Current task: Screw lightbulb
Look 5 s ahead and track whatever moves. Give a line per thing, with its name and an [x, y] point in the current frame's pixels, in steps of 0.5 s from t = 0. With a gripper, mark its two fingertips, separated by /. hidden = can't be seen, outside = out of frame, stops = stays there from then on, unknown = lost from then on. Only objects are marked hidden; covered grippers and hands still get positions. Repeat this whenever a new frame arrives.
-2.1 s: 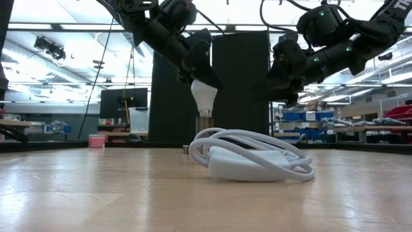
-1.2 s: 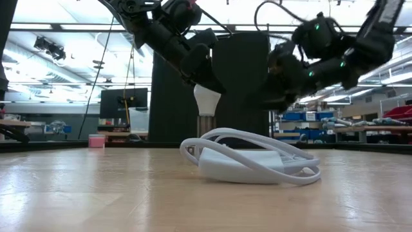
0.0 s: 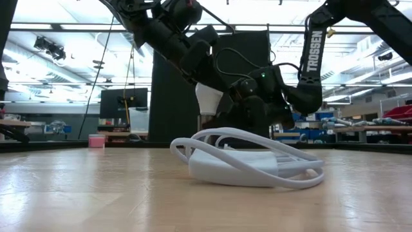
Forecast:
white coiled cord with switch: [246, 160] [245, 160] [244, 160] [244, 160] [244, 160] [242, 160] [239, 161] [236, 162] [234, 163] stops
robot's left gripper: [224, 92]/[228, 89] [222, 92]/[227, 91] [220, 94]/[227, 95] [218, 98]/[224, 99] [217, 99]/[224, 100] [214, 101]/[222, 102] [214, 100]/[223, 101] [215, 100]/[223, 101] stops
robot's right gripper: [203, 124]/[197, 128] [205, 127]/[201, 131] [200, 131]/[198, 133] [201, 132]/[200, 135] [198, 132]/[198, 134] [193, 133]/[199, 136] [199, 131]/[209, 132] [197, 134]/[202, 138] [206, 116]/[196, 122] [203, 118]/[190, 122] [201, 121]/[194, 122]

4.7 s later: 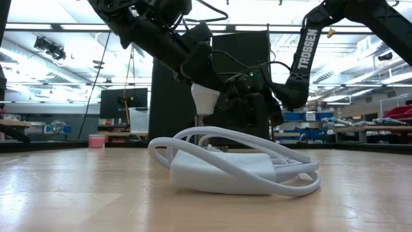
metal lamp socket base: [205, 139] [205, 139] [203, 139] [207, 139] [217, 138] [213, 138] [210, 139] stops
white coiled cord with switch: [233, 164] [232, 164] [228, 165] [209, 168] [179, 172] [171, 173] [157, 175] [145, 177] [142, 177] [137, 177] [122, 172]
robot's right gripper: [203, 118]/[191, 121] [202, 121]/[196, 124] [198, 130]/[195, 132] [202, 128]/[203, 130] [208, 124]/[216, 125] [202, 128]/[209, 132] [216, 119]/[206, 122] [213, 119]/[198, 122] [211, 125]/[198, 127] [206, 126]/[198, 128] [203, 131]/[201, 131]

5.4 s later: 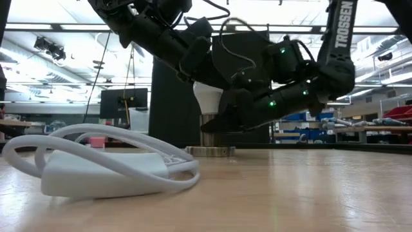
white coiled cord with switch: [104, 165] [83, 159] [62, 159] [58, 160] [58, 160] [57, 160] [54, 159] [62, 154] [66, 151] [62, 150] [61, 150]
robot's right gripper: [204, 131]/[207, 132] [210, 124]/[219, 125] [203, 130]/[204, 133] [220, 115]/[207, 121] [213, 115]/[200, 119] [214, 123]/[201, 126] [205, 125]/[198, 126] [193, 129]/[194, 130] [193, 130]/[200, 131] [193, 126]/[199, 129] [224, 102]/[220, 108]

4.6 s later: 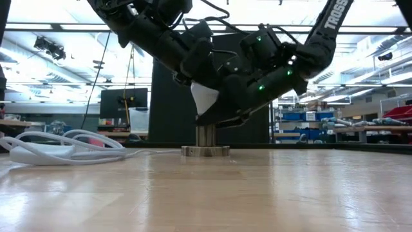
metal lamp socket base: [205, 139] [205, 139] [206, 139] [207, 139] [208, 139] stops
white coiled cord with switch: [61, 150] [61, 150] [61, 150] [61, 150] [61, 150] [61, 150] [63, 149] [75, 149] [87, 148] stops
robot's left gripper: [217, 99]/[226, 98] [218, 98]/[226, 98] [219, 98]/[227, 97] [221, 96]/[228, 95] [222, 96]/[230, 94] [224, 94]/[231, 92] [224, 94]/[231, 92] [220, 98]/[229, 95] [220, 96]/[230, 92] [225, 95]/[232, 90] [223, 99]/[227, 96]
robot's right gripper: [199, 123]/[202, 128] [229, 94]/[225, 102] [244, 115]/[234, 121] [223, 127]/[213, 131] [212, 119]/[201, 123] [211, 123]/[195, 130] [208, 124]/[198, 127] [201, 128]/[192, 132] [209, 131]/[203, 132] [202, 131]/[199, 131] [196, 132]/[199, 131]

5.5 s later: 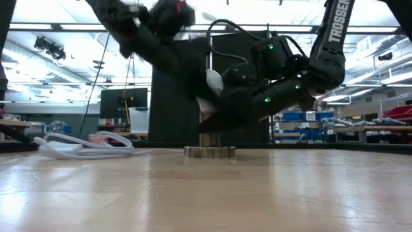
metal lamp socket base: [210, 139] [214, 139] [214, 139] [216, 139] [217, 139] [218, 139] [220, 139] [222, 139] [224, 139] stops
robot's left gripper: [219, 107]/[224, 105] [221, 102]/[227, 99] [219, 95]/[227, 93] [211, 96]/[220, 94] [211, 93]/[220, 91] [216, 86]/[225, 86] [222, 85]/[228, 82] [230, 88]/[237, 85] [235, 76]/[242, 73] [232, 44]/[241, 39] [204, 76]/[213, 74]
robot's right gripper: [196, 129]/[198, 130] [200, 128]/[201, 131] [201, 124]/[202, 126] [210, 122]/[210, 123] [211, 110]/[210, 112] [210, 108]/[210, 112] [216, 107]/[216, 111] [211, 98]/[212, 104] [213, 104]/[213, 106] stops

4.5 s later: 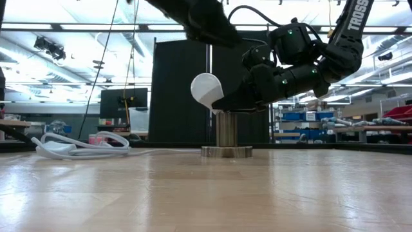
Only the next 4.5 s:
white light bulb: [210, 93] [210, 93] [210, 93] [210, 85] [214, 75] [226, 73] [236, 80] [240, 81] [239, 82] [238, 84]
robot's left gripper: [232, 44]/[241, 39] [204, 76]/[213, 74] [172, 107]/[183, 100] [189, 123]/[202, 119] [193, 99]/[209, 95] [200, 85]/[218, 81] [209, 83]/[227, 80] [205, 87]/[223, 85] [197, 97]/[215, 97] [210, 123]/[225, 119]
robot's right gripper: [214, 106]/[214, 108] [214, 106]/[214, 108] [214, 106]/[214, 108] [211, 98]/[212, 101] [222, 81]/[221, 85] [227, 84]/[227, 88] [233, 91]/[233, 95] [226, 99]/[226, 103] [233, 99]/[232, 103] [232, 102]/[231, 105]

